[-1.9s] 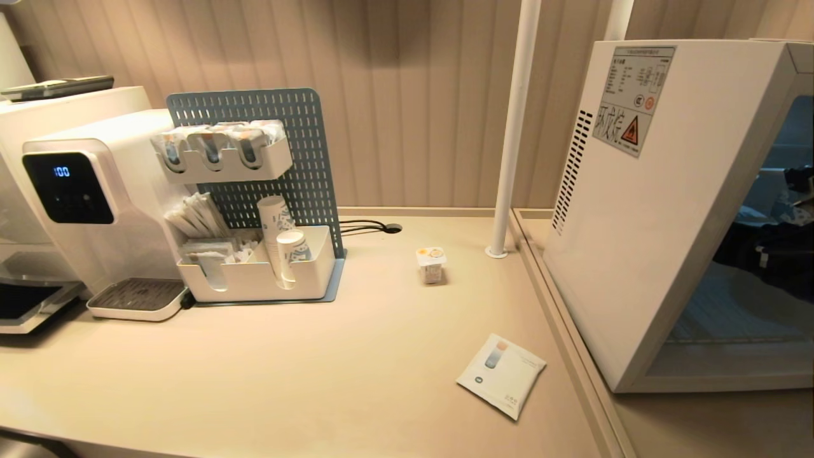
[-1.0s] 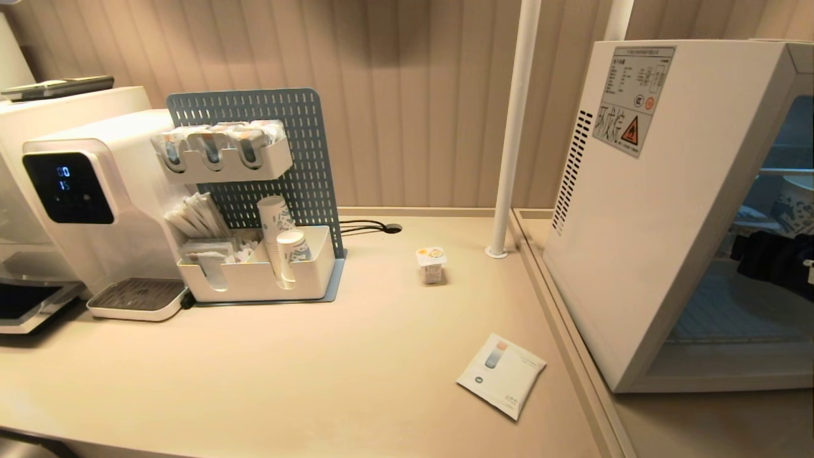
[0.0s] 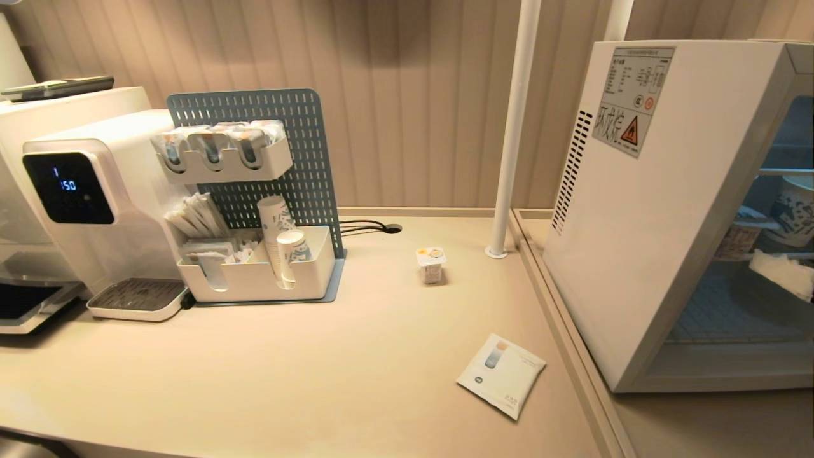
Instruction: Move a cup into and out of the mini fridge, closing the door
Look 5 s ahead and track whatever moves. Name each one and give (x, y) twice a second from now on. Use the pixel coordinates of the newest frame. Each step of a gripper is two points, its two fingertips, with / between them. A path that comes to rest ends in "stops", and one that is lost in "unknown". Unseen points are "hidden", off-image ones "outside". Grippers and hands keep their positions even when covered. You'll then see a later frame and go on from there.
small white yogurt cup: (431, 265) (431, 265) (431, 265) (431, 265) (431, 265) (431, 265) (431, 262) (427, 242) (432, 237) (445, 238) (458, 242)
robot's right gripper: (749, 264)/outside outside outside outside outside outside stops

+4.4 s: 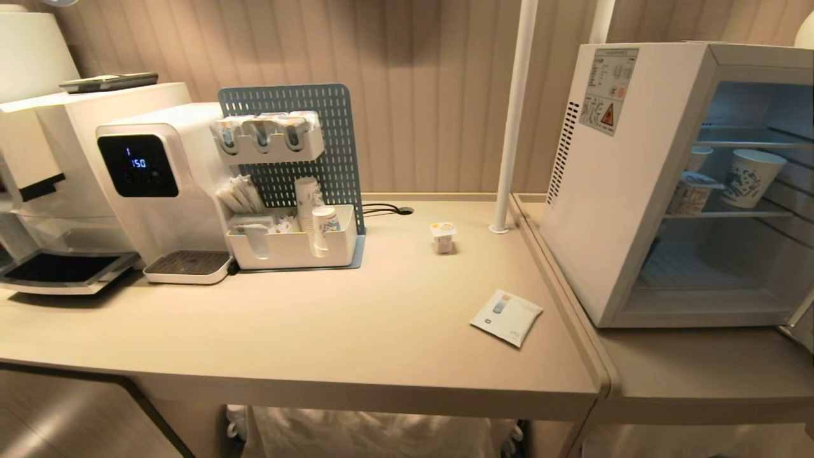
small white yogurt cup: (443, 237) (455, 241) (468, 246) (478, 251) (480, 254) (485, 269) stops

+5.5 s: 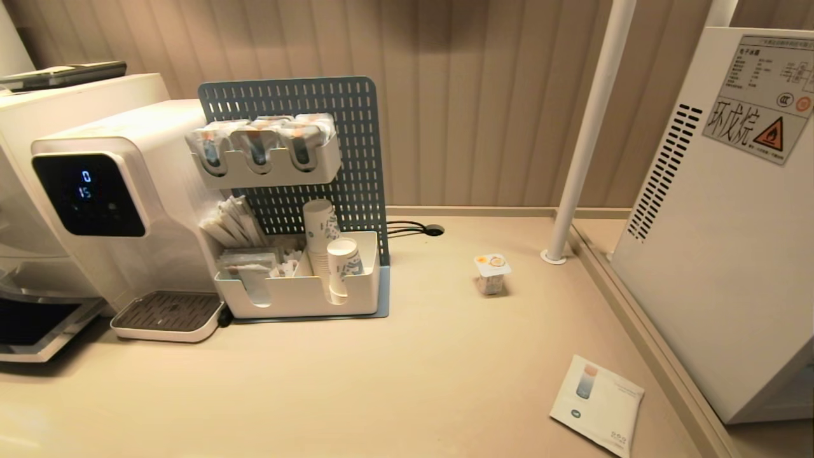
robot's right gripper: outside outside/(568, 318) outside outside (630, 284)/(632, 284) (532, 263)/(533, 263) (514, 280)/(515, 280) (519, 296)/(520, 295) (508, 295)/(509, 295) (492, 306)/(520, 300) (476, 299)/(516, 292)

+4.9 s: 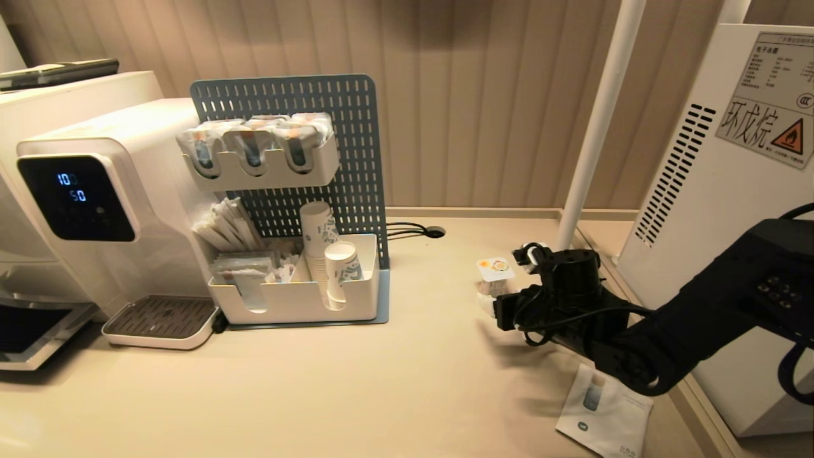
small white yogurt cup: (495, 279) (495, 277) (496, 276) (496, 276) (499, 274) (527, 263) (566, 252) (675, 247) hidden hidden hidden
robot's right gripper: (480, 302)/(518, 295) (473, 290)/(516, 283) (478, 282)/(523, 276) (478, 276)/(516, 271) (491, 277)/(506, 276) (504, 267)/(521, 266) (542, 259)/(562, 256) (659, 259)/(686, 257) outside outside outside

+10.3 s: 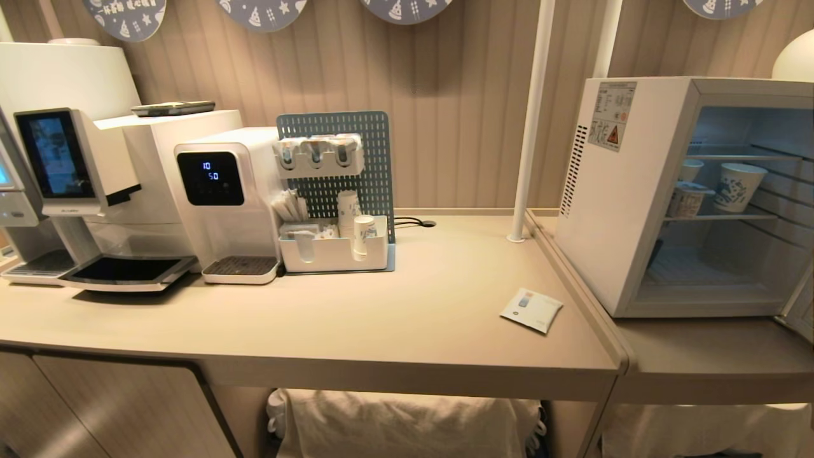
small white yogurt cup: hidden hidden hidden hidden (811, 364) (749, 327) (664, 278) (624, 267) (604, 267) stops
robot's right gripper: outside outside outside outside outside (697, 337)/(722, 336) (636, 269)/(657, 271) (609, 273)/(627, 274) (595, 273)/(613, 274) (589, 278)/(605, 279) (584, 279)/(611, 281)

